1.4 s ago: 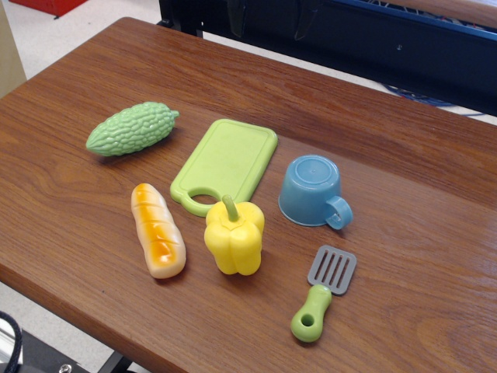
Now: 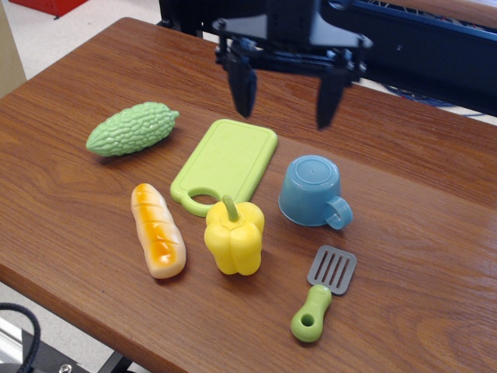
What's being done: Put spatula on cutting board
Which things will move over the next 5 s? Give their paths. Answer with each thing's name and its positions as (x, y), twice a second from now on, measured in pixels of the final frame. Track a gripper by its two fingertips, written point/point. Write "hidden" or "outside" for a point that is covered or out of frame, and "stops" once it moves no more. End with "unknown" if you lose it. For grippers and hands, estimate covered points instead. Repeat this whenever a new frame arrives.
green-handled grey spatula: (323, 292) (323, 292) (323, 292) (323, 292) (323, 292) (323, 292) (318, 287) (320, 264) (326, 173) (274, 107) (244, 112)
black robot gripper: (245, 117)/(322, 128) (307, 179)/(396, 199) (317, 249)/(403, 281) (294, 286)/(373, 322) (266, 298)/(339, 333) (262, 306)/(329, 338) (270, 309)/(321, 332) (286, 294)/(326, 308) (293, 210)/(336, 218) (244, 142)/(282, 147) (215, 143)/(249, 149)

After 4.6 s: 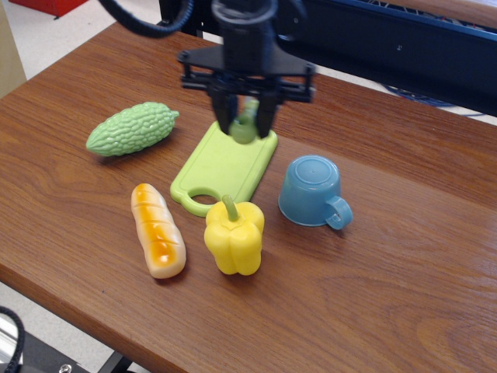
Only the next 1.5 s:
green-handled grey spatula: (256, 99) (241, 115) (226, 131) (214, 144)
black robot gripper: (227, 133)/(263, 138) (211, 146)/(246, 152) (196, 158)/(228, 166) (184, 169)/(214, 178)

